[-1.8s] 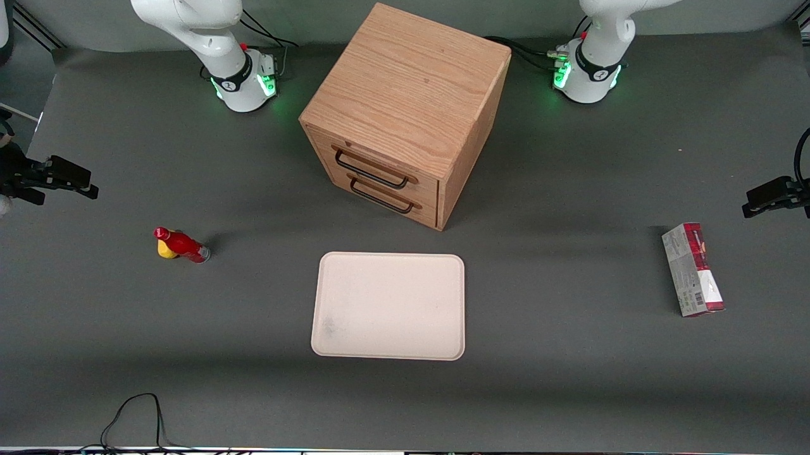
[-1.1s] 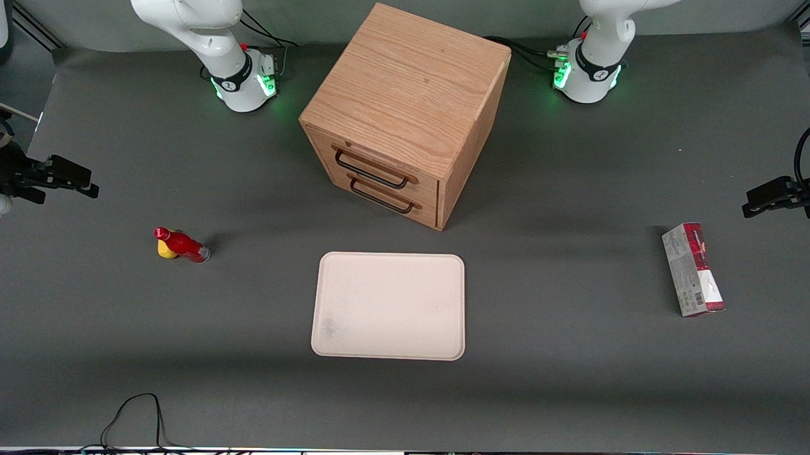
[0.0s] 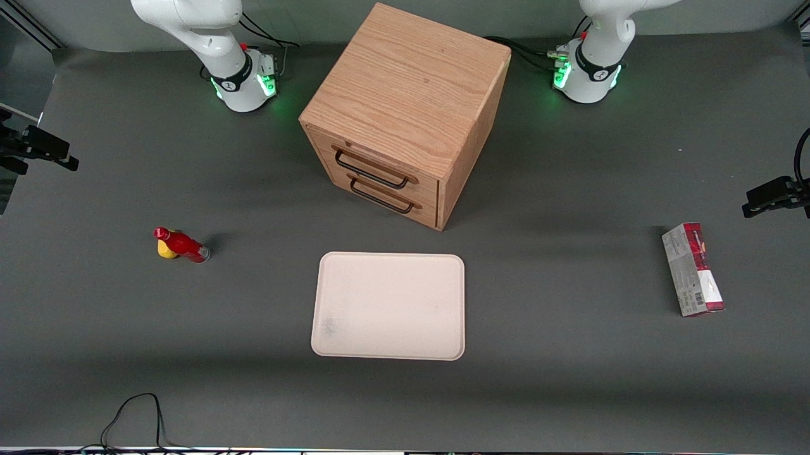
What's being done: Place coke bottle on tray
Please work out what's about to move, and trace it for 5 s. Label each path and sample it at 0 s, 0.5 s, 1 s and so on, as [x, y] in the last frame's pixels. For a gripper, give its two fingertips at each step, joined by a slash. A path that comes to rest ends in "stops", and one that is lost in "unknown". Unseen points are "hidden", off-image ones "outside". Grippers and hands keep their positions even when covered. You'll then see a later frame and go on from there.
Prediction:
red coke bottle: [184, 246] [184, 246] [184, 246] [184, 246] [184, 246] [184, 246] [184, 246] [184, 246] [168, 241] [109, 214] [98, 217]
gripper: [29, 171]/[76, 167] [50, 179]/[95, 175] [77, 202]/[119, 199] [116, 219]/[154, 214] [135, 228]/[171, 224] [143, 235]/[178, 231] [148, 238]/[182, 234] [158, 238]/[178, 236] [151, 234]/[163, 233] [79, 204]/[94, 202] [25, 179]/[43, 176]

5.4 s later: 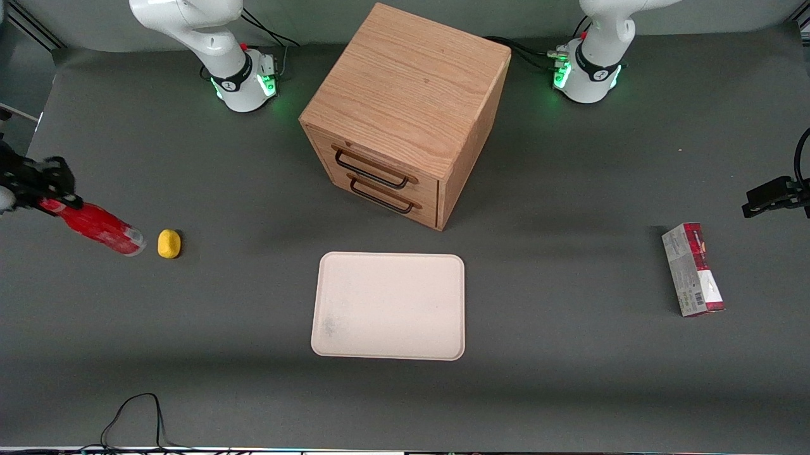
red coke bottle: [99, 225] [165, 239] [231, 252] [286, 267] [304, 286] [322, 304] [329, 312] stops
gripper: [60, 211]/[79, 205] [162, 262]/[180, 256] [243, 257]/[261, 252] [270, 254]/[287, 248] [300, 288]/[315, 283] [314, 302]/[328, 297] [319, 307]/[332, 302] [304, 313]/[336, 302] [288, 303]/[330, 287] [238, 249]/[287, 233] [132, 208]/[186, 199]

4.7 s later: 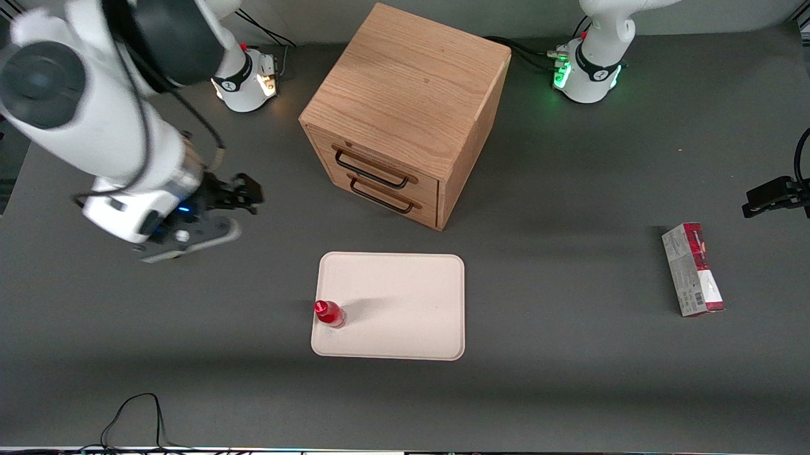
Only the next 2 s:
gripper: [200, 224]/[252, 210] [94, 188]/[145, 184] [58, 171]/[107, 170] [59, 183]/[106, 182] [56, 186]/[104, 185]

